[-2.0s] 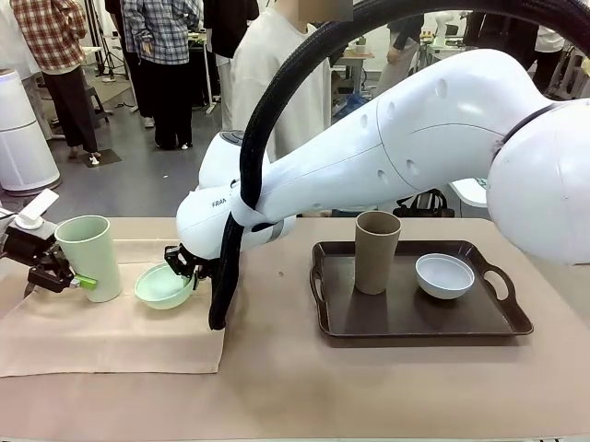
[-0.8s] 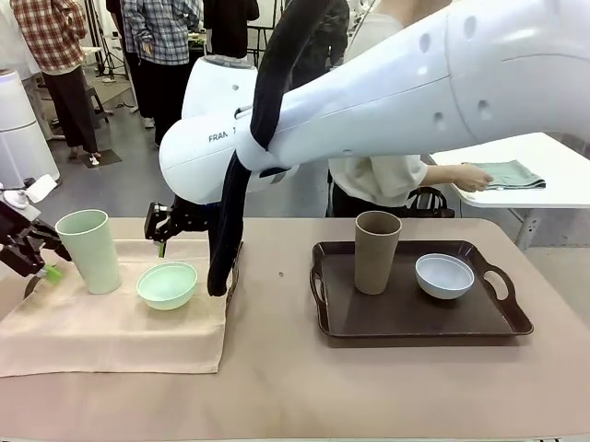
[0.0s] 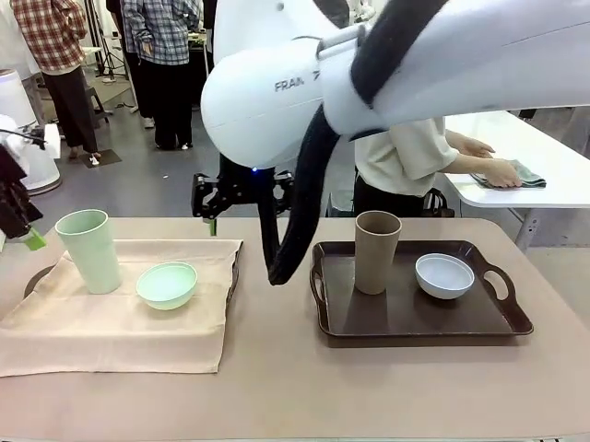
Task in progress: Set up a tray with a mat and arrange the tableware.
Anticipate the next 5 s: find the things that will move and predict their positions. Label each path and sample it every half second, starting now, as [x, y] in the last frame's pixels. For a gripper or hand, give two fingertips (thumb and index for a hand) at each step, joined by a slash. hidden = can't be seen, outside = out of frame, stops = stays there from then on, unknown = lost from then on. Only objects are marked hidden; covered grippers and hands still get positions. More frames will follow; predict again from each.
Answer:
blue cloth mat: [505, 175] [492, 174] [480, 169] [443, 169] [409, 173] [390, 177] [372, 180] [379, 184] stops
hand on the left: [513, 172]/[522, 183] [498, 171]/[506, 185] [472, 163]/[476, 178] [427, 159]/[426, 176] [393, 161]/[388, 178] [371, 163]/[362, 178] [349, 164]/[337, 178] [351, 169]/[341, 180] [354, 171]/[348, 181] [352, 170]/[345, 180] [350, 169]/[343, 180]
hand on the right: [494, 151]/[491, 157] [488, 155]/[481, 159] [477, 153]/[479, 154] [440, 154]/[449, 153] [415, 159]/[424, 159] [407, 162]/[416, 165] [400, 166]/[407, 170] [405, 170]/[414, 177] stops
robot's left gripper: [39, 248]/[40, 223] [72, 239]/[58, 212] [99, 233]/[76, 211] [94, 235]/[72, 213] [94, 235]/[72, 212] [142, 229]/[107, 212] [150, 231]/[110, 217] [136, 215]/[96, 207] [64, 195]/[34, 212] outside outside
robot's right gripper: [266, 228]/[213, 231] [308, 220]/[251, 220] [333, 212]/[274, 211] [331, 210]/[272, 210] [331, 210]/[272, 209] [384, 217]/[326, 217] [460, 212]/[403, 216] [477, 214]/[421, 209] [571, 230]/[530, 195] outside outside

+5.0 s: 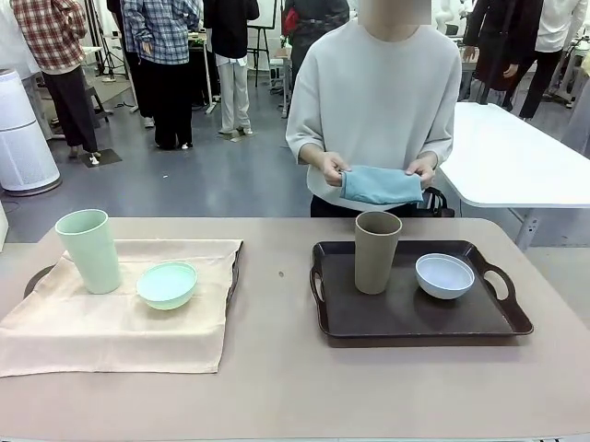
blue cloth mat: [382, 185] [378, 183] [362, 181] [361, 180] [356, 179] [361, 180] [359, 182] [357, 185] [356, 186] [356, 186] [364, 187]
hand on the left: [350, 169]/[343, 180] [348, 167]/[340, 177] [333, 164]/[325, 175] [334, 161]/[326, 172] [346, 142]/[346, 150] [358, 143]/[358, 151] [357, 147]/[361, 156] [356, 151]/[364, 160] [352, 154]/[363, 165] [349, 157]/[356, 170] [360, 155]/[361, 169]
hand on the right: [406, 171]/[418, 180] [404, 170]/[415, 178] [386, 165]/[398, 173] [386, 168]/[397, 176] [376, 184]/[377, 194] [381, 175]/[382, 192] [382, 171]/[379, 192] [383, 168]/[376, 192] [385, 162]/[377, 182] [387, 154]/[383, 164] [386, 151]/[388, 160]
robot's left gripper: outside outside outside outside outside [44, 150]/[19, 168] [122, 171]/[98, 159] [185, 204]/[175, 190] [183, 203]/[179, 197] [196, 204]/[192, 194] [251, 209]/[262, 183]
robot's right gripper: outside outside outside outside outside outside [581, 281]/[521, 256] [531, 284]/[476, 259] [527, 285]/[474, 258] [519, 269]/[468, 244] [506, 254]/[456, 240]

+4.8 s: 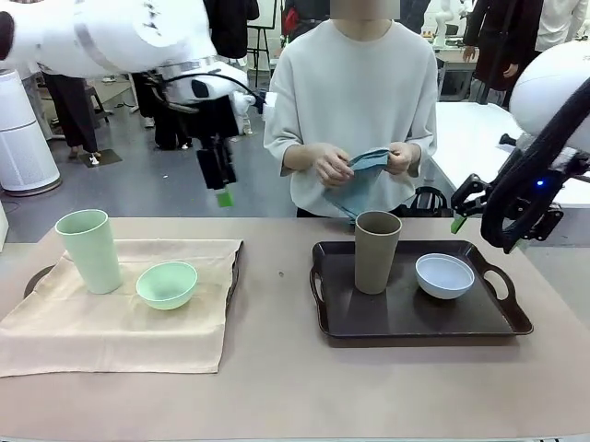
blue cloth mat: [357, 185] [374, 189] [372, 191] [369, 182] [364, 176] [360, 170] [360, 169] [373, 180] [377, 176] [378, 168] [380, 165]
hand on the left: [350, 159]/[353, 173] [375, 147]/[373, 163] [378, 150]/[368, 167] [354, 146]/[356, 161] [353, 135]/[355, 148] [353, 125]/[354, 135] [353, 130]/[352, 138] [370, 144]/[366, 155] [385, 127]/[386, 139] [384, 117]/[382, 127] [383, 114]/[379, 123]
hand on the right: [389, 149]/[385, 159] [381, 154]/[392, 162] [378, 153]/[383, 160] [384, 155]/[395, 161] [385, 146]/[389, 153] [387, 138]/[383, 145] [390, 132]/[387, 140] [393, 130]/[404, 139] [392, 126]/[401, 133] [396, 116]/[402, 122] [397, 112]/[402, 117]
robot's left gripper: [228, 206]/[233, 185] [284, 219]/[295, 189] [315, 237]/[318, 210] [317, 236]/[319, 213] [320, 240]/[321, 217] [324, 258]/[326, 236] [343, 268]/[344, 244] [361, 251]/[358, 226] [370, 262]/[368, 236] [377, 268]/[375, 241] [382, 276]/[380, 253]
robot's right gripper: [504, 252]/[455, 233] [506, 258]/[457, 247] [502, 263]/[454, 252] [503, 263]/[454, 251] [502, 270]/[453, 258] [497, 271]/[450, 262] [488, 284]/[443, 275] [489, 282]/[444, 275] [489, 286]/[445, 279] [478, 287]/[436, 278] [470, 288]/[439, 282]

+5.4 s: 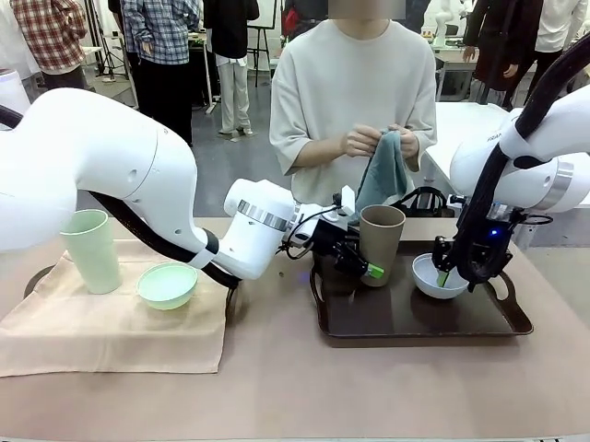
brown cup: [380, 245] [380, 245] [379, 243] [377, 209] [387, 184] stops
white bowl: [442, 276] [433, 279] [432, 281] [455, 238] [476, 203] [485, 189] stops
blue cloth mat: [381, 178] [373, 187] [375, 195] [380, 196] [388, 187] [382, 172] [377, 168] [376, 155] [383, 164] [403, 221] [419, 266]
hand on the left: [380, 134]/[378, 144] [378, 140]/[380, 148] [378, 155]/[375, 166] [382, 152]/[374, 159] [355, 149]/[350, 157] [315, 126]/[315, 133] [298, 107]/[303, 112] [299, 85]/[304, 90] [304, 95]/[309, 101] [311, 190]/[318, 203] [321, 269]/[327, 288]
hand on the right: [390, 127]/[399, 136] [387, 136]/[392, 146] [378, 148]/[387, 160] [383, 149]/[389, 158] [416, 139]/[417, 150] [450, 118]/[446, 127] [462, 106]/[455, 113] [466, 84]/[457, 94] [481, 95]/[471, 106] [511, 189]/[498, 204] [548, 270]/[551, 280]
robot's left gripper: [383, 270]/[383, 260] [385, 267]/[384, 263] [381, 272]/[379, 252] [378, 242]/[373, 224] [393, 217]/[386, 195] stops
robot's right gripper: [470, 291]/[440, 285] [458, 291]/[452, 290] [456, 289]/[454, 289] [477, 252]/[475, 252] [515, 199]/[513, 199] stops

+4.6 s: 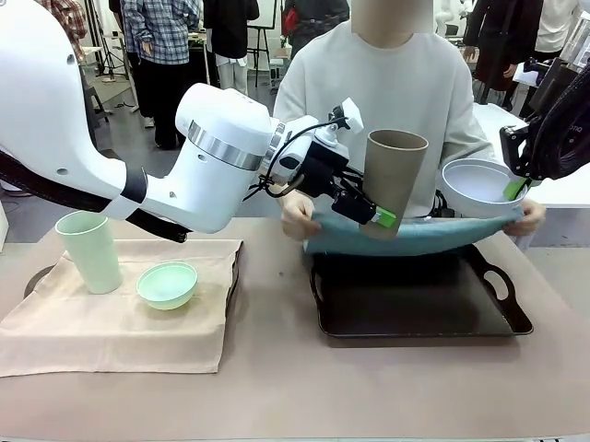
brown cup: [391, 182] [391, 182] [391, 182] [391, 182] [391, 182] [390, 185] [388, 191] [377, 231] [376, 233] [379, 241] [380, 246]
white bowl: [485, 189] [485, 189] [485, 189] [485, 189] [485, 189] [483, 194] [478, 208] [467, 245] [466, 245] [458, 260] [451, 265]
blue cloth mat: [407, 234] [422, 274] [427, 307] [423, 308] stops
hand on the left: [313, 213]/[320, 227] [323, 284]/[328, 303] [329, 308]/[327, 331] [318, 239]/[309, 252] [313, 231]/[307, 246] [303, 206]/[297, 214] [289, 214]/[285, 222] [296, 221]/[290, 231] [283, 223]/[277, 233] outside outside
hand on the right: [518, 212]/[504, 227] [556, 285]/[562, 294] [538, 307]/[546, 331] [470, 239]/[481, 246] [462, 231]/[475, 238] [428, 206]/[436, 213] [411, 214]/[419, 222] [414, 219]/[419, 228] [405, 220]/[409, 229] [379, 220]/[384, 229] [384, 221]/[389, 230]
robot's left gripper: [392, 221]/[385, 199] [392, 221]/[385, 199] [392, 221]/[385, 199] [392, 221]/[385, 199] [392, 221]/[385, 199] [392, 221]/[385, 199] [387, 232]/[384, 207] [379, 264]/[378, 238] [379, 267]/[378, 242] [381, 276]/[379, 251] [382, 278]/[380, 254]
robot's right gripper: [514, 199]/[511, 198] [514, 199]/[511, 198] [514, 199]/[511, 198] [514, 199]/[511, 198] [514, 199]/[511, 198] [514, 199]/[511, 198] [505, 222]/[502, 221] [493, 255]/[491, 254] [492, 254]/[489, 254] [482, 269]/[480, 269] [474, 274]/[472, 273]

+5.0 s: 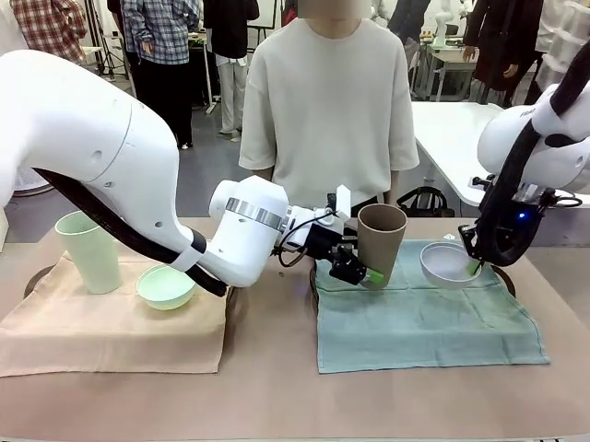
white bowl: [451, 265] [448, 274] stops
robot's left gripper: [382, 278]/[380, 254] [379, 279]/[378, 254] [378, 282]/[376, 255] [373, 279]/[369, 254] [339, 288]/[333, 266] [274, 259]/[263, 235] [213, 215]/[191, 196] [133, 211]/[95, 192] [108, 224]/[64, 205] stops
robot's right gripper: [474, 274]/[472, 273] [471, 283]/[469, 282] [478, 286]/[463, 283] [485, 280]/[465, 277] [510, 259]/[488, 254] [523, 236]/[500, 233] [551, 238]/[501, 234] [573, 239]/[512, 231] stops

